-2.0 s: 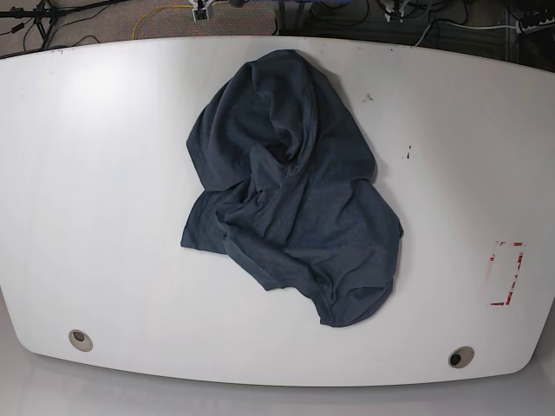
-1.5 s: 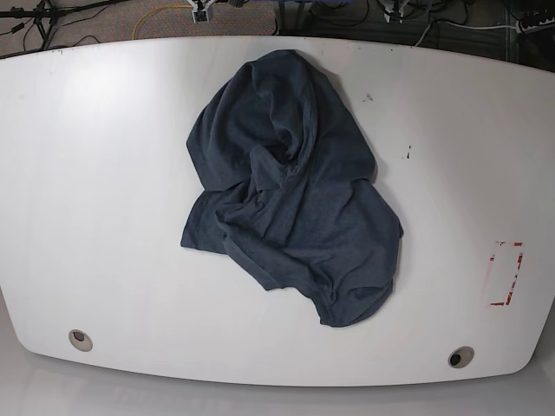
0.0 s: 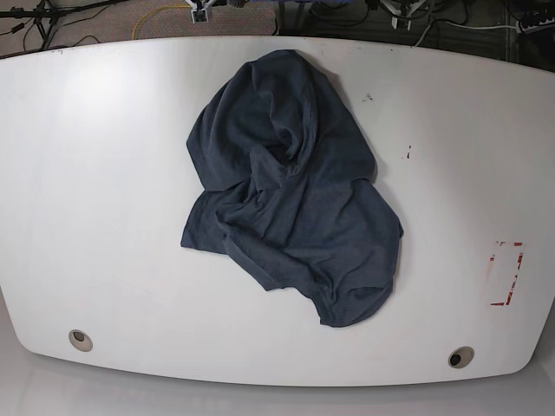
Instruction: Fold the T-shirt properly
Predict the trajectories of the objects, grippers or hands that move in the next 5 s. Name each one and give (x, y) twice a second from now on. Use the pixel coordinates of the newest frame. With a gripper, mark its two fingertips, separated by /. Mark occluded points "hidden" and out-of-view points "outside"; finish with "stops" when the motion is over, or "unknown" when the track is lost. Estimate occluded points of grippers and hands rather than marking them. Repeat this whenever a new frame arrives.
robot's left gripper: (401, 15)/(376, 12) (402, 13)/(377, 10) (407, 13)/(382, 10) (416, 4)/(390, 0) (428, 3)/outside outside outside outside (450, 3)/outside (463, 15)/(430, 9) (465, 27)/(431, 22)
robot's right gripper: (221, 5)/(215, 5) (218, 9)/(213, 9) (217, 8)/(212, 9) outside outside outside outside outside outside outside (184, 7)/(177, 8)

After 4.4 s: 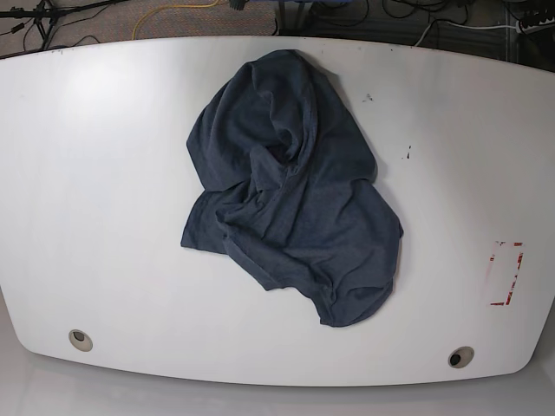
robot's left gripper: (460, 12)/(427, 6) (466, 25)/(432, 20) (468, 35)/(433, 30) (468, 50)/(432, 45) (476, 64)/(441, 60) (478, 84)/(440, 80) (475, 116)/(433, 113) (478, 146)/(435, 145) (477, 142)/(436, 144) (458, 148)/(417, 149) (457, 162)/(416, 162)
robot's right gripper: outside (183, 5)/(176, 7) (183, 16)/(176, 17) (184, 41)/(177, 42) (186, 55)/(179, 57) (189, 69)/(178, 71) (200, 104)/(179, 107) (210, 124)/(180, 129) (209, 131)/(171, 135) (205, 135)/(166, 137) (198, 137)/(165, 138)

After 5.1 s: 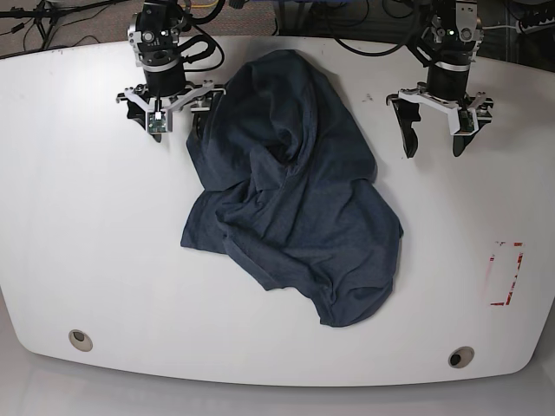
robot's left gripper: (456, 157)/(415, 158) (465, 146)/(424, 148) (460, 154)/(419, 155) (460, 156)/(418, 157) (461, 164)/(418, 166) (464, 166)/(422, 168) (458, 175)/(418, 177) (443, 187)/(403, 188) (416, 219)/(377, 218) (388, 228)/(351, 224) (385, 231)/(348, 228)
robot's right gripper: (194, 143)/(160, 143) (213, 147)/(178, 146) (217, 153)/(181, 153) (216, 149)/(182, 149) (216, 144)/(190, 143) (206, 143)/(204, 143) (202, 156)/(200, 156) (206, 149)/(205, 149) (209, 149)/(207, 149) stops

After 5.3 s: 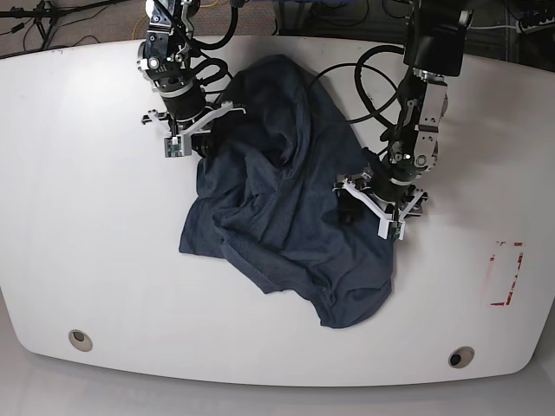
robot's left gripper: (384, 231)/(346, 228) (392, 213)/(363, 209) (402, 213)/(373, 210) (409, 208)/(379, 206) (409, 226)/(369, 221) (436, 253)/(396, 253) (460, 269)/(424, 277) (446, 270)/(412, 278) (432, 268)/(399, 275) (408, 268)/(389, 271) (403, 267)/(401, 267)
robot's right gripper: (209, 157)/(207, 157) (208, 144)/(205, 144) (198, 142)/(196, 142) (199, 143)/(196, 143) (198, 144)/(196, 144) (196, 144)/(194, 144) (195, 150)/(193, 150) stops

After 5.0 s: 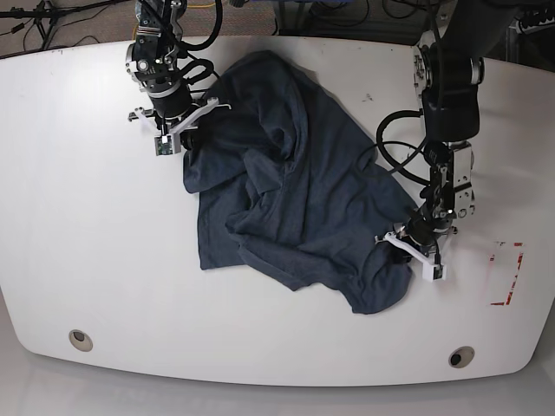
dark blue T-shirt: (302, 188) (308, 181) (314, 189) (312, 218) (304, 252) (300, 310) (305, 360) (308, 370) (305, 365) (302, 359) (302, 354)
robot's left gripper: (403, 267)/(401, 267) (437, 252)/(435, 252) (456, 258)/(454, 258) (491, 276)/(489, 276) (498, 305)/(496, 305) (521, 368)/(519, 368) outside outside outside/(553, 414) (553, 412)/(551, 413) (547, 403)/(544, 404)
robot's right gripper: (195, 150)/(192, 150) (194, 149)/(192, 150) (181, 177)/(179, 177) (156, 229)/(154, 229) (133, 283)/(130, 283) (101, 356)/(98, 356) outside outside outside outside outside

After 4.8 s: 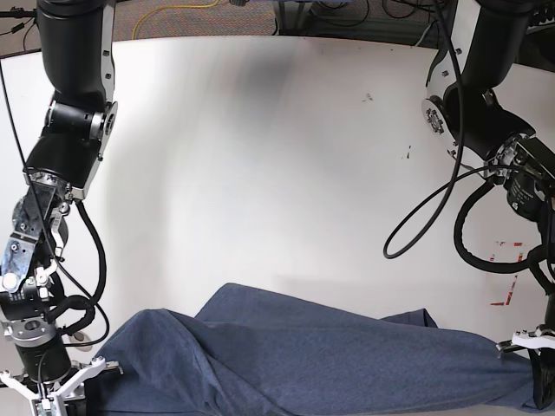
dark blue T-shirt: (302, 358) (302, 348) (297, 313) (294, 244) (296, 187) (308, 166) (311, 161) (314, 158) stops
robot's left gripper: (551, 408)/(549, 409) (544, 399)/(541, 399) (522, 365)/(520, 365) (497, 269)/(496, 269) (473, 177)/(471, 177) (481, 146)/(479, 146) (482, 138)/(481, 138) (483, 130)/(479, 130) (500, 133)/(465, 130) (497, 165)/(457, 154) (501, 225)/(459, 216)
robot's right gripper: outside outside (90, 391)/(87, 391) (112, 295)/(109, 296) (137, 195)/(134, 196) (146, 152)/(144, 153) (150, 145)/(148, 145) (154, 143)/(152, 143) (158, 142)/(156, 142) (163, 143)/(160, 143) (163, 143)/(160, 143)

